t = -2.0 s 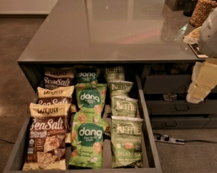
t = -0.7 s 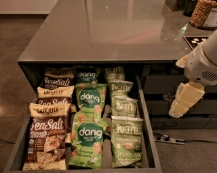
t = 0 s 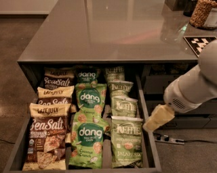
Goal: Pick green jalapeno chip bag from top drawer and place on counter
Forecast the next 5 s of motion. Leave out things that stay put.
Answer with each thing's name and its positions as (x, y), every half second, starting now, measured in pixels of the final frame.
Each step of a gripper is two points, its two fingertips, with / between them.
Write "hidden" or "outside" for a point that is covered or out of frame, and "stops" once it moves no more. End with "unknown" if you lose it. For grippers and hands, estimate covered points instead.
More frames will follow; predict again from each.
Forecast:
robot gripper: (146, 129)/(166, 96) (141, 130)/(161, 101) (135, 133)/(156, 107) (129, 137)/(151, 113) (126, 138)/(149, 115) (122, 144)/(145, 121) (118, 149)/(142, 123) (117, 149)/(142, 123) (117, 149)/(142, 123) (112, 152)/(141, 124) (107, 156)/(138, 126)

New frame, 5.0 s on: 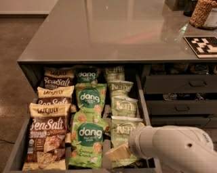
green Kettle jalapeno chip bag: (124, 116) (124, 116) (124, 116) (124, 116) (124, 116) (124, 116) (124, 116) (122, 116) (120, 117) (117, 118) (114, 118)
green Dang rice chip bag: (88, 141) (88, 141) (88, 141) (88, 141) (88, 141) (88, 141) (88, 141) (87, 141) (86, 141) (85, 141) (83, 142)
robot gripper: (107, 156)/(138, 126) (103, 158)/(136, 128) (102, 159)/(135, 129) (102, 158)/(135, 128) (101, 156)/(134, 128) (102, 153)/(133, 128) (105, 151)/(133, 130) (109, 147)/(130, 132) (114, 143)/(127, 134) (117, 140)/(124, 136) (116, 141)/(121, 137)

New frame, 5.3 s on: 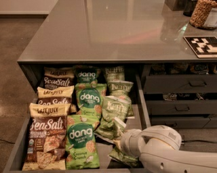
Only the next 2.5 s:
green Kettle jalapeno chip bag: (124, 143) (119, 141) (113, 138) (110, 134) (110, 127) (111, 119)
green Kettle jalapeno chip bag: (113, 119) (115, 121) (117, 124) stops
green Dang rice chip bag: (82, 142) (83, 140) (83, 139) stops
robot gripper: (115, 141)/(119, 137) (110, 139)/(115, 134) (106, 137)/(111, 132) (103, 134)/(108, 128) (104, 127)/(109, 122) (105, 120)/(109, 116)

